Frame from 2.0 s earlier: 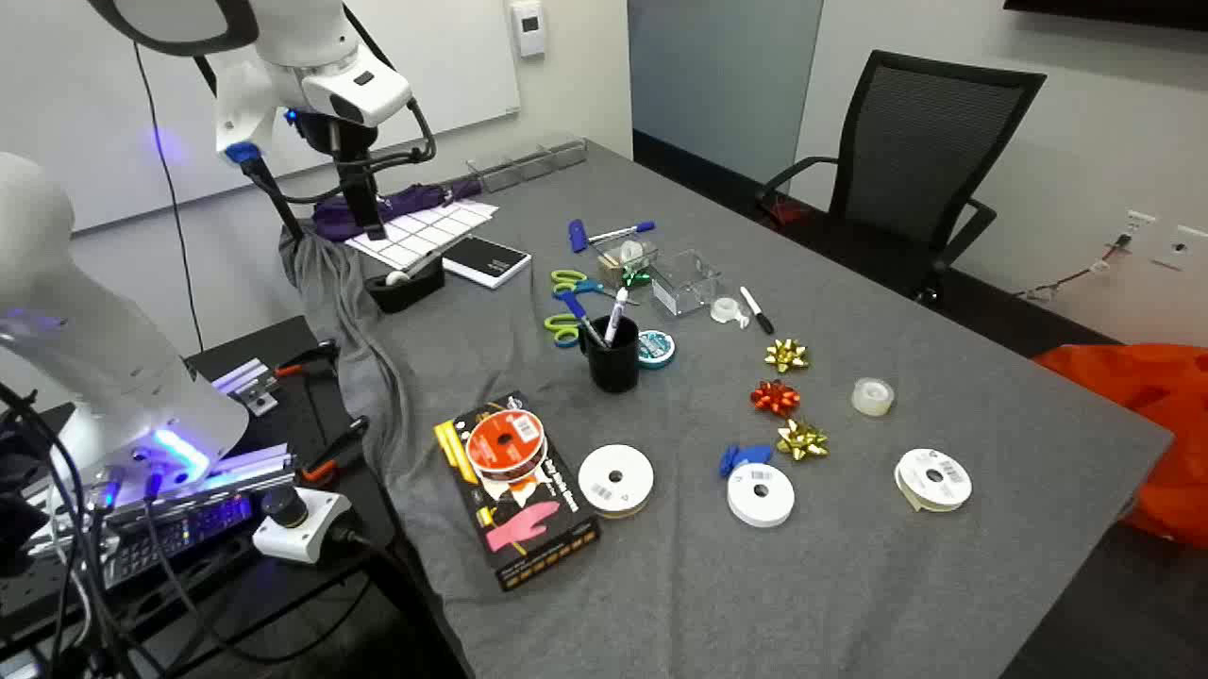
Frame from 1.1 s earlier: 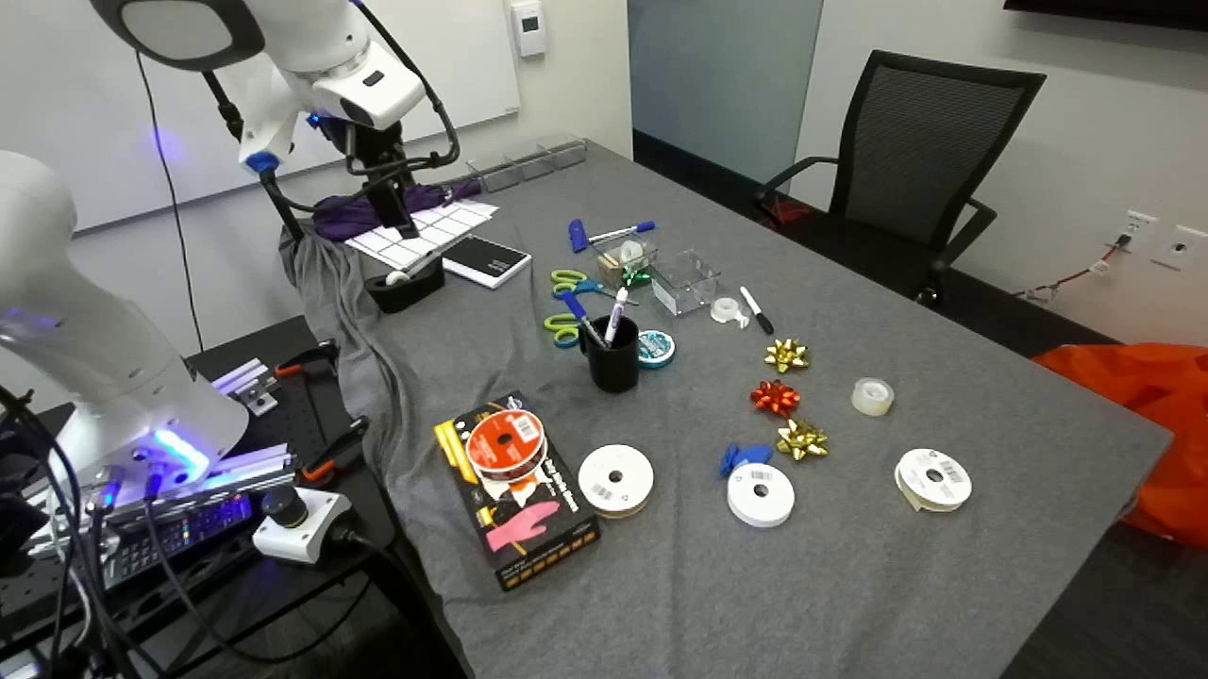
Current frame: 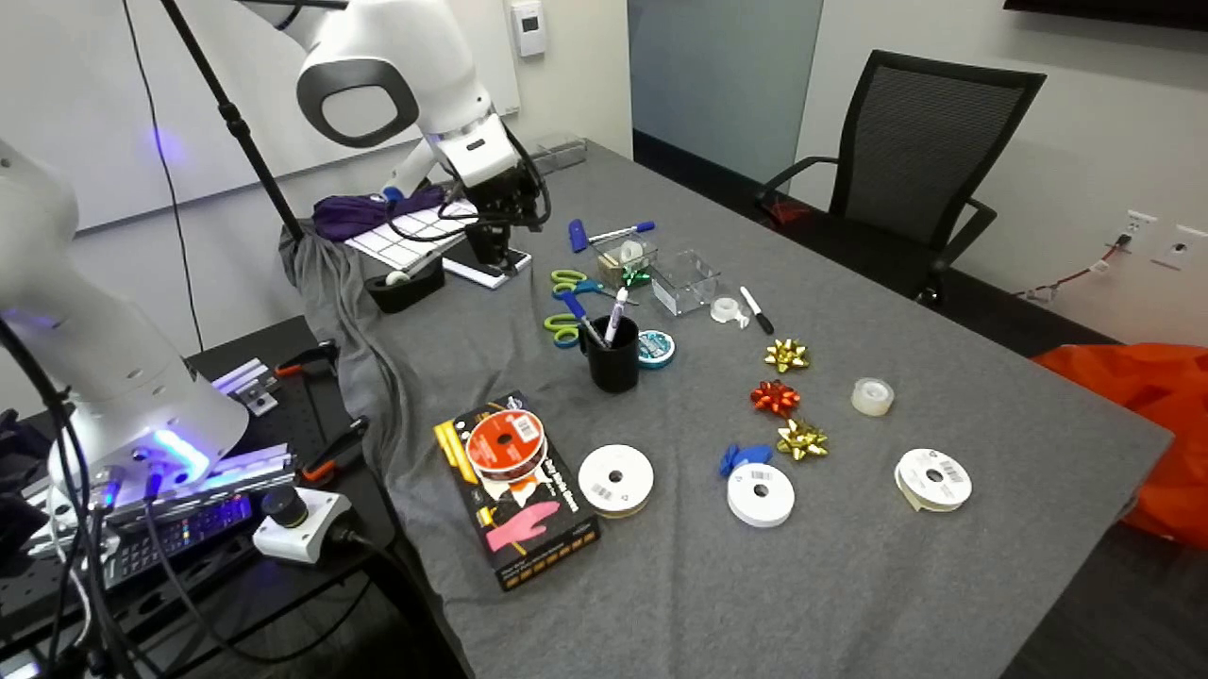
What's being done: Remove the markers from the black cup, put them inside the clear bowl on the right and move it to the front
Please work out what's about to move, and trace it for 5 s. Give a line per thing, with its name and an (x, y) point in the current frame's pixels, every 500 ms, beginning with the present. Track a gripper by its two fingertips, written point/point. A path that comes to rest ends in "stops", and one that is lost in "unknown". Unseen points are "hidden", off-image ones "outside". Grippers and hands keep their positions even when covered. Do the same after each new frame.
grey marker with blue cap: (591, 328) (591, 328) (591, 328) (591, 328) (591, 328) (591, 328) (591, 330) (575, 303) (556, 272) (552, 220) (594, 205)
gripper: (514, 272)/(536, 232) (536, 275)/(566, 233) (554, 311)/(590, 270) (561, 334)/(598, 295) (563, 338)/(601, 300) (576, 336)/(596, 316) (584, 330)/(592, 323) (575, 320)/(583, 312) (545, 266)/(553, 260) (533, 195)/(543, 188) (580, 189)/(589, 183)

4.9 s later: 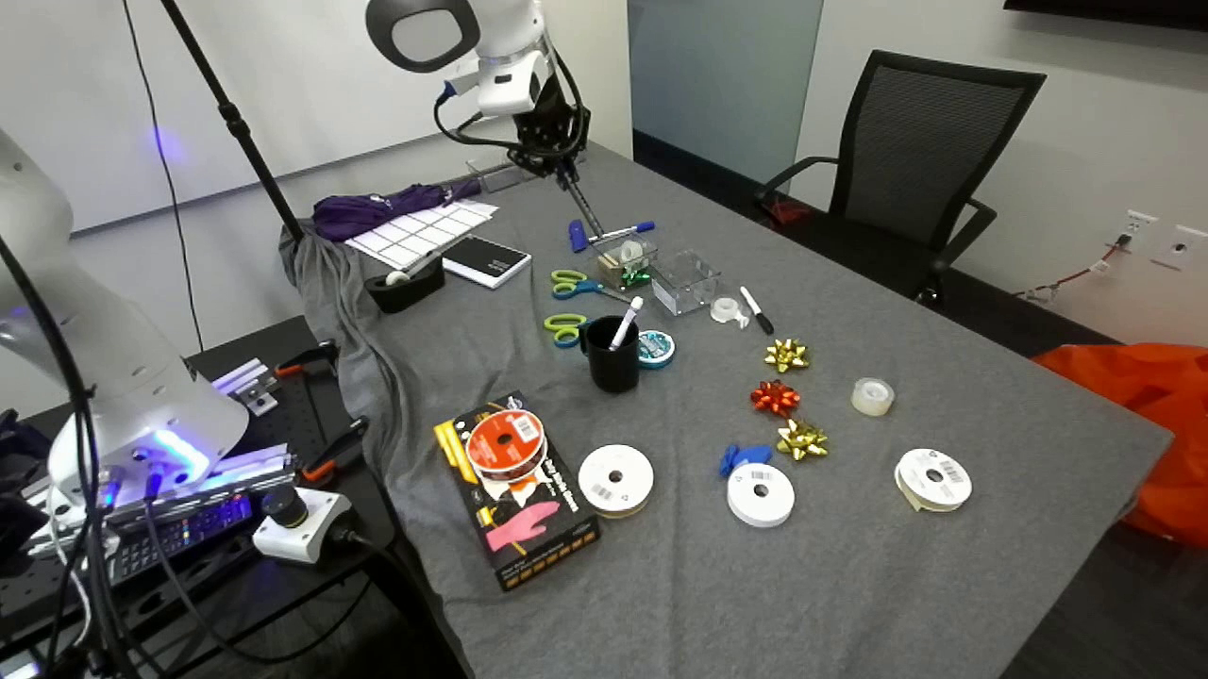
grey marker with blue cap: (581, 204) (629, 207) (652, 231) (664, 250) (670, 264) (675, 278) stops
gripper: (565, 186)/(574, 179) (616, 193)/(625, 187) (644, 214)/(652, 209) (657, 241)/(665, 235) (675, 254)/(689, 244) (677, 257)/(711, 231) (655, 249)/(691, 218) (624, 257)/(667, 227) (597, 266)/(646, 240) (595, 270)/(646, 245) (594, 293)/(651, 283)

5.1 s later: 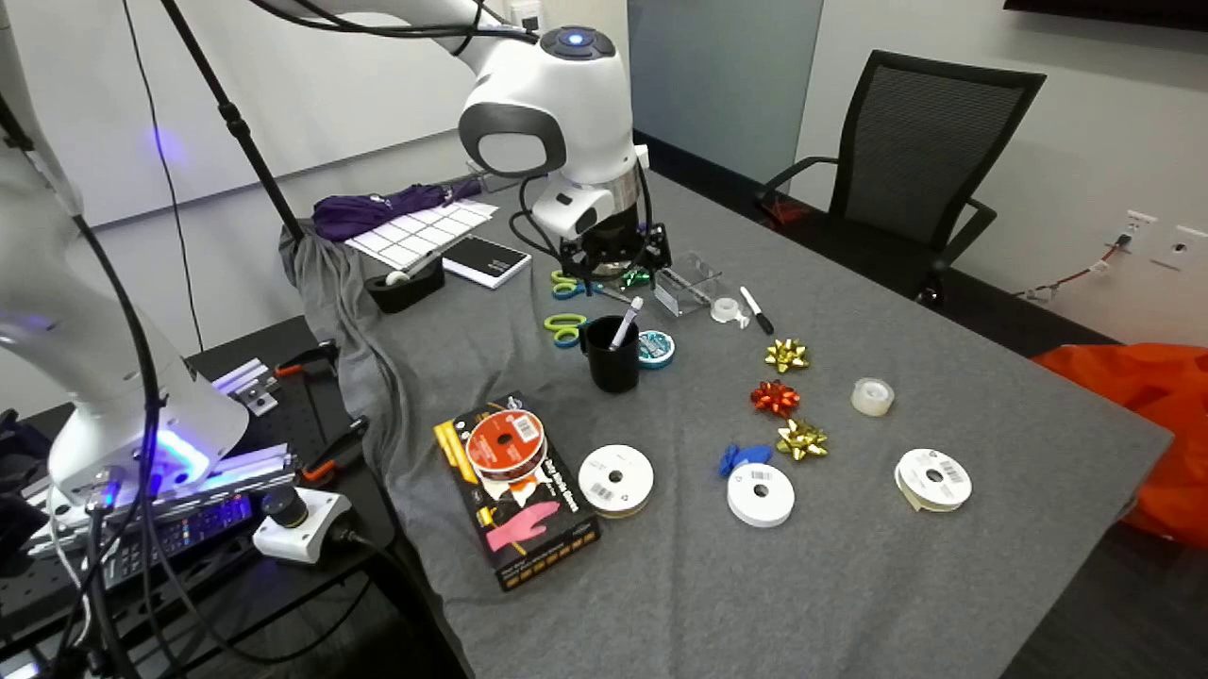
white marker with purple cap: (621, 330) (621, 330) (621, 330) (621, 330) (621, 331) (622, 328) (616, 306) (625, 249) (650, 212) (681, 227) (693, 262)
gripper: (594, 293)/(651, 286) (598, 284)/(654, 290) (603, 292)/(654, 304) (613, 301)/(651, 312) (627, 308)/(639, 311) (629, 307)/(638, 310) (626, 277)/(635, 279) (633, 217)/(643, 220) (660, 173)/(669, 177) (687, 195)/(696, 197) (698, 229)/(706, 231)

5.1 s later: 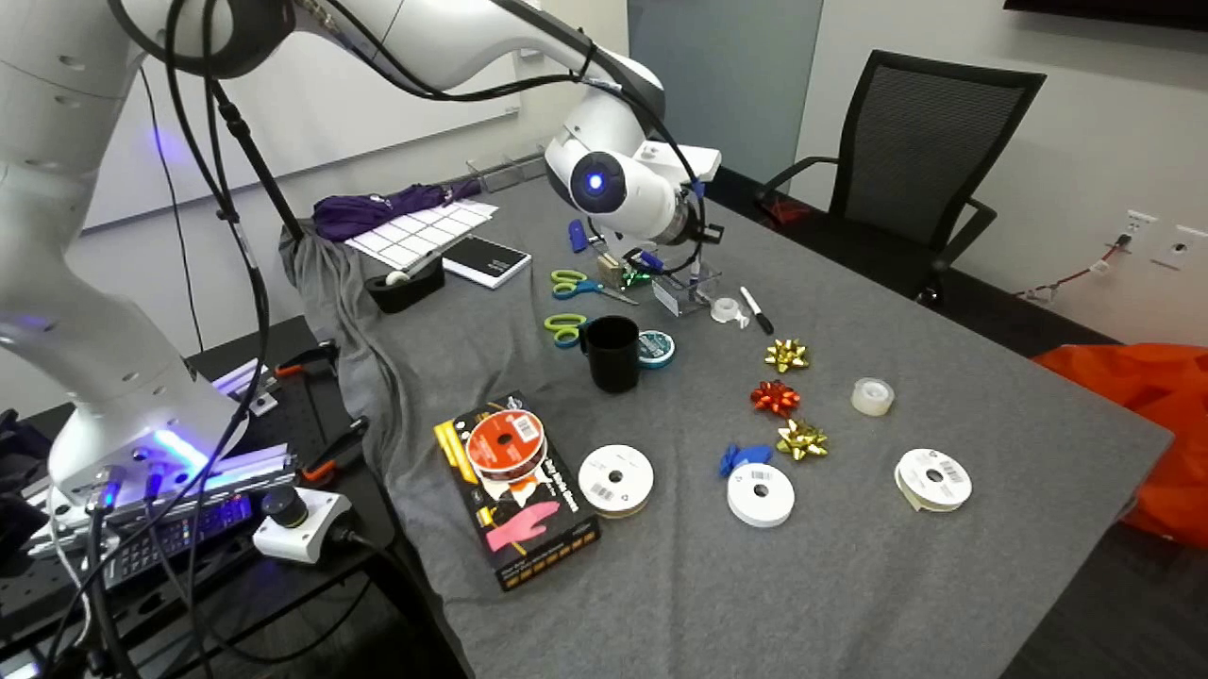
gripper: (697, 239)/(706, 241) (694, 254)/(703, 256) (679, 259)/(711, 267) (666, 261)/(712, 268) (653, 266)/(703, 273) (643, 278)/(696, 285) (639, 289)/(691, 297) (629, 305)/(680, 314) (628, 305)/(677, 315) (640, 285)/(686, 299) (664, 275)/(701, 298)

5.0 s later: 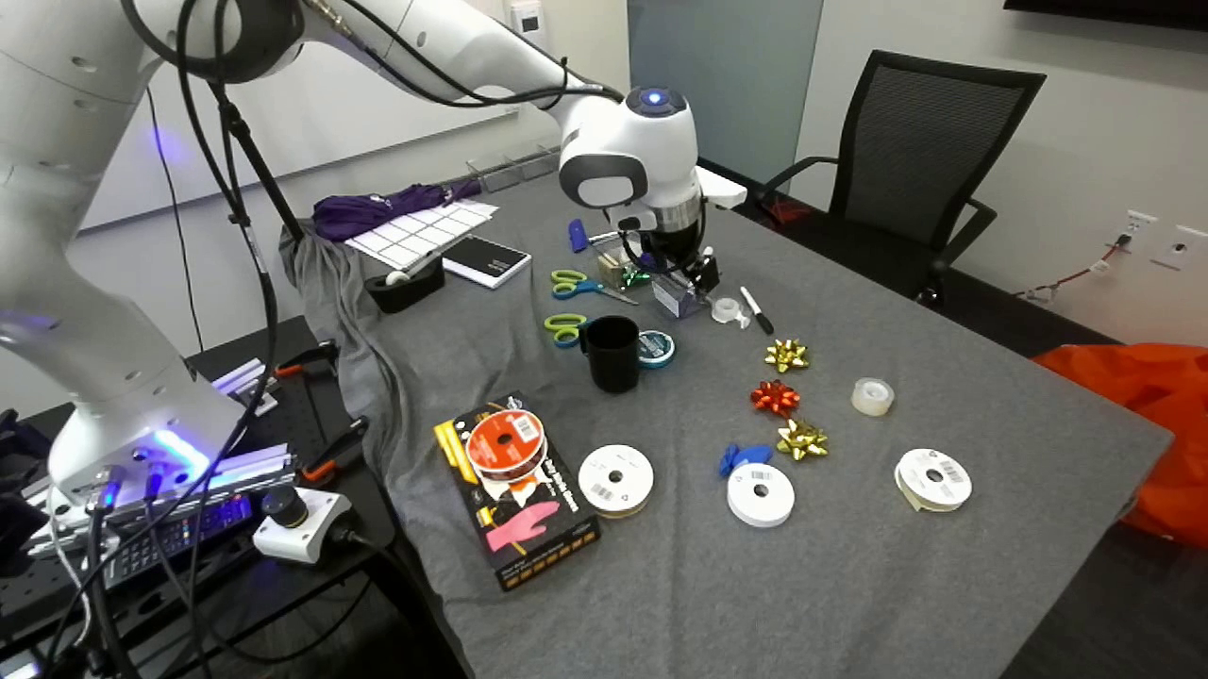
grey marker with blue cap: (676, 279) (676, 279) (675, 279) (675, 278) (678, 272) (651, 262) (619, 255) (545, 274) (489, 307) (483, 332) (481, 339)
white marker with purple cap: (695, 279) (695, 279) (694, 279) (694, 280) (697, 274) (671, 264) (639, 257) (564, 272) (508, 304) (505, 326) (505, 335)
clear plastic box: (683, 283) (683, 283) (683, 283) (683, 286) (686, 282) (662, 271) (632, 264) (558, 281) (500, 315) (495, 339) (493, 347)
gripper: (664, 275)/(701, 298) (677, 280)/(710, 304) (688, 294)/(711, 312) (698, 301)/(704, 306) (703, 295)/(704, 296) (696, 276)/(698, 277) (655, 271)/(657, 272) (582, 285)/(584, 286) (526, 317)/(528, 318) (514, 340)/(521, 341) (502, 337)/(537, 341)

